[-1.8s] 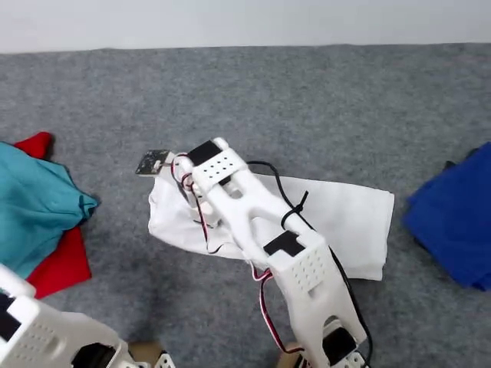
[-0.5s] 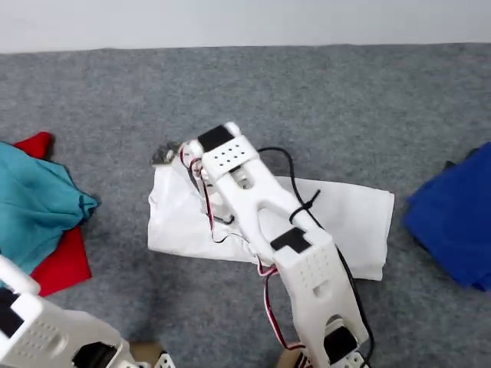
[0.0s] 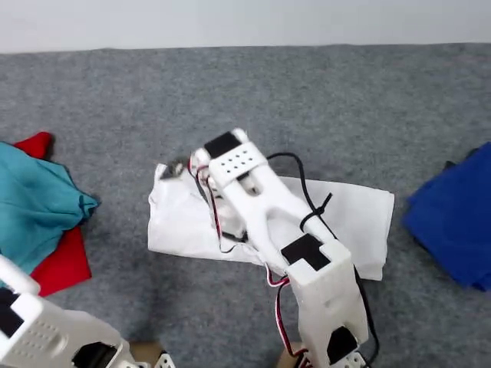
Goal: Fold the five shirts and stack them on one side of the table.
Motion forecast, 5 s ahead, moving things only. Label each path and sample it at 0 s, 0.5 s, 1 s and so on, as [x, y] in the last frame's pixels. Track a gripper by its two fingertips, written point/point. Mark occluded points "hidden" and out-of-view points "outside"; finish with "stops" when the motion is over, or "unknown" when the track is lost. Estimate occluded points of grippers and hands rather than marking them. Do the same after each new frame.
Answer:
white shirt: [270, 222] [270, 222] [270, 222] [270, 222] [270, 222] [270, 222] [270, 222] [270, 222] [268, 222] [258, 221] [239, 218]
left gripper: outside outside [7, 255]/[18, 251] [30, 249]/[40, 246] [32, 250]/[42, 247] stops
right gripper: [229, 241]/[245, 231] [235, 243]/[251, 234] [266, 224]/[283, 215] [329, 226]/[350, 224] [358, 236]/[379, 238] [369, 240]/[391, 244] [370, 240]/[391, 246] [371, 242]/[385, 246] [366, 240]/[372, 242] [327, 226]/[333, 226] [255, 202]/[261, 199]

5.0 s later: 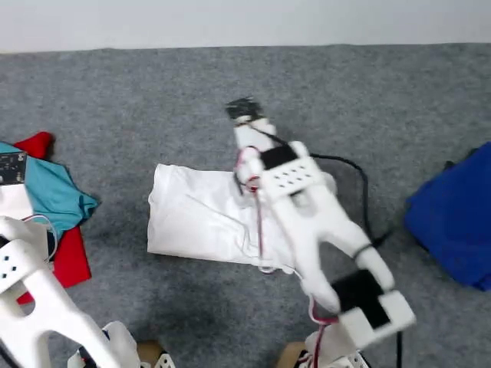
white shirt: [239, 218] [213, 211] [205, 212] stops
left gripper: [35, 251]/[44, 248] [35, 251]/[44, 248] [34, 251]/[44, 248] [32, 250]/[42, 247] [34, 249]/[44, 246] [45, 244]/[55, 242] [56, 239]/[66, 238] [66, 236]/[76, 235] [69, 240]/[79, 239] [71, 242]/[81, 242] [47, 252]/[57, 250]
right gripper: [255, 202]/[261, 199] [176, 217]/[181, 212] [150, 223]/[155, 217] [145, 220]/[155, 209] [177, 176]/[188, 165] [174, 177]/[183, 169] [171, 178]/[178, 172] [167, 172]/[172, 168] [160, 170]/[169, 162] [154, 205]/[165, 193] [140, 242]/[148, 228]

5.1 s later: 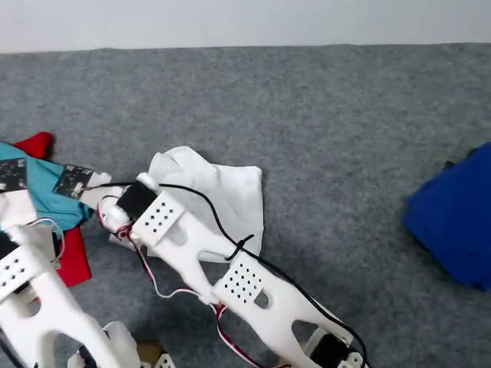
left gripper: [39, 255]/[49, 252] [18, 258]/[28, 254] [14, 259]/[24, 255] [10, 261]/[20, 256] [6, 262]/[16, 258] [7, 262]/[17, 257] [19, 254]/[29, 250] [55, 242]/[64, 240] [107, 238]/[114, 242] [143, 238]/[150, 246] [155, 243]/[164, 256]
right gripper: [136, 248]/[143, 234] [154, 217]/[163, 205] [150, 231]/[157, 221] [145, 245]/[151, 236] [140, 259]/[144, 252] [160, 231]/[166, 224] [169, 225]/[174, 219] [205, 211]/[211, 205] [283, 215]/[291, 211] [340, 230]/[349, 227] [362, 257]/[371, 255]

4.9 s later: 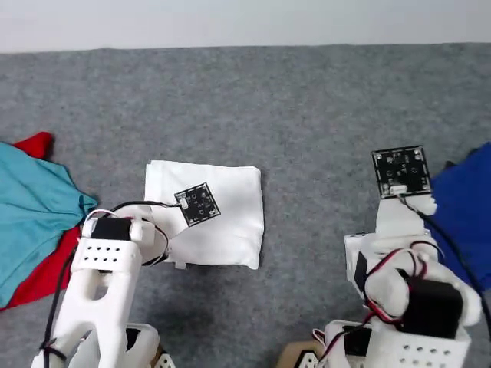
white shirt: [203, 214] [203, 214] [202, 214] [200, 216] [197, 217] stops
left gripper: [155, 243]/[164, 255] [157, 248]/[164, 257] [155, 253]/[159, 258] [148, 253]/[152, 259] [141, 251]/[145, 258] [133, 250]/[138, 257] [138, 249]/[145, 259] [143, 251]/[151, 263] [145, 253]/[152, 266] stops

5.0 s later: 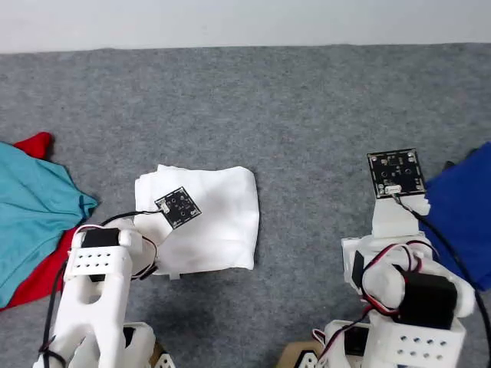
white shirt: [195, 220] [195, 220] [195, 220] [195, 220] [195, 220] [195, 220] [195, 220] [195, 220] [203, 218] [209, 217] [209, 217]
left gripper: [144, 252]/[154, 268] [138, 249]/[149, 266] [141, 250]/[152, 267] [148, 254]/[157, 268] [140, 251]/[147, 262] [100, 242]/[110, 250] [36, 245]/[50, 241] [18, 251]/[33, 243] [18, 249]/[32, 241] [33, 243]/[48, 237] [90, 234]/[104, 239]
right gripper: [360, 258]/[369, 257] [360, 258]/[369, 257] [360, 258]/[369, 257] [360, 258]/[369, 257] [360, 258]/[369, 257] [337, 245]/[346, 243] [280, 211]/[288, 207] [234, 189]/[241, 184] [241, 184]/[248, 180] [244, 183]/[251, 179] [259, 176]/[267, 172]

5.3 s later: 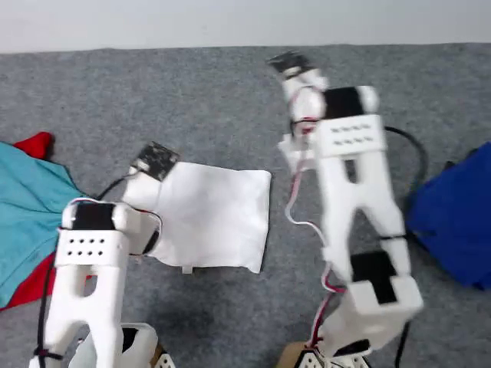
white shirt: [209, 217] [209, 217] [209, 217] [209, 217] [209, 217] [208, 217] [205, 215] [200, 215] [196, 215] stops
left gripper: [143, 228]/[154, 245] [153, 236]/[166, 255] [160, 241]/[172, 259] [163, 242]/[175, 259] [165, 245]/[171, 255] [164, 254]/[169, 260] [148, 242]/[153, 250] [136, 235]/[144, 248] [124, 228]/[134, 243] [130, 230]/[136, 238] [142, 230]/[148, 236]
right gripper: [302, 166]/[311, 163] [366, 208]/[375, 207] [390, 231]/[400, 230] [389, 241]/[398, 239] [389, 241]/[398, 239] [389, 241]/[398, 239] [389, 241]/[398, 239] [385, 239]/[394, 237] [382, 237]/[391, 234] [383, 237]/[392, 234] [377, 237]/[386, 235]

